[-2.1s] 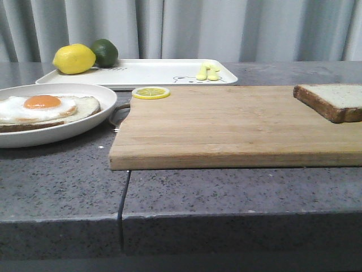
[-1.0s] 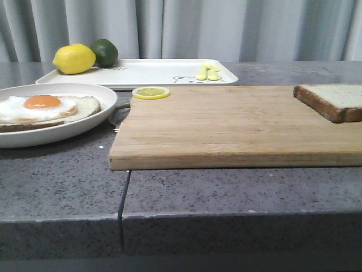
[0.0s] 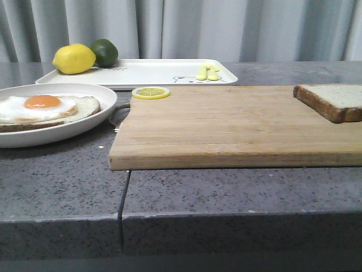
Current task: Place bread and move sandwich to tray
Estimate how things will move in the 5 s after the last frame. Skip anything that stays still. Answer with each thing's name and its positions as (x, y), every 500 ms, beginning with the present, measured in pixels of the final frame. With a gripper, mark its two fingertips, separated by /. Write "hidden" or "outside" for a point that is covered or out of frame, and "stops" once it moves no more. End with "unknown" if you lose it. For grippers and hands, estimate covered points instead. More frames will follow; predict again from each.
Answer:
plain bread slice: (334, 103) (330, 84) (322, 41) hidden (97, 1) (63, 42) (47, 76) (47, 86) (49, 87) (51, 88) (52, 88)
robot's right gripper: outside outside outside outside outside (122, 14)/(128, 22) (90, 58)/(96, 65) (89, 74)/(95, 81) (82, 66)/(102, 89) (83, 55)/(107, 80) outside

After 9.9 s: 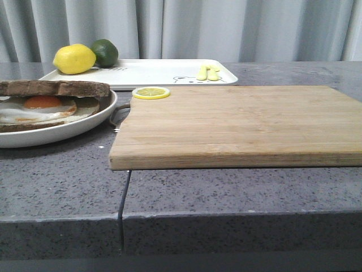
plain bread slice: (54, 88) (54, 88) (54, 88) (52, 85) (51, 82) (55, 39) hidden hidden (149, 22) (147, 32) (146, 43)
round white plate: (50, 116) (50, 116) (50, 115) (48, 111) (47, 107) (50, 64) (55, 5) (105, 8) (144, 40) (144, 50) (142, 59)
fried egg: (37, 109) (37, 109) (37, 108) (35, 106) (34, 103) (37, 58) hidden (106, 3) (144, 34) (144, 45) (142, 55)
bread slice with egg topping: (48, 116) (48, 116) (47, 116) (45, 115) (44, 115) (46, 68) hidden (108, 7) (145, 39) (145, 50) (144, 59)
robot's left gripper: outside outside outside outside outside outside outside (55, 11)/(56, 10) (105, 45)/(106, 44) (108, 69)/(108, 69) (102, 72)/(103, 72)

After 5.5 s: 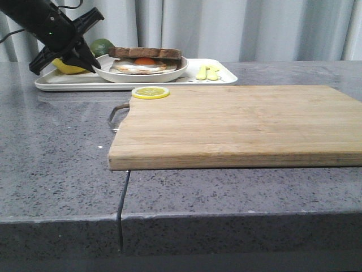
robot's left gripper: (103, 73)/(103, 72) (99, 76)/(110, 65) (91, 60)/(104, 50) outside outside outside outside outside outside outside outside

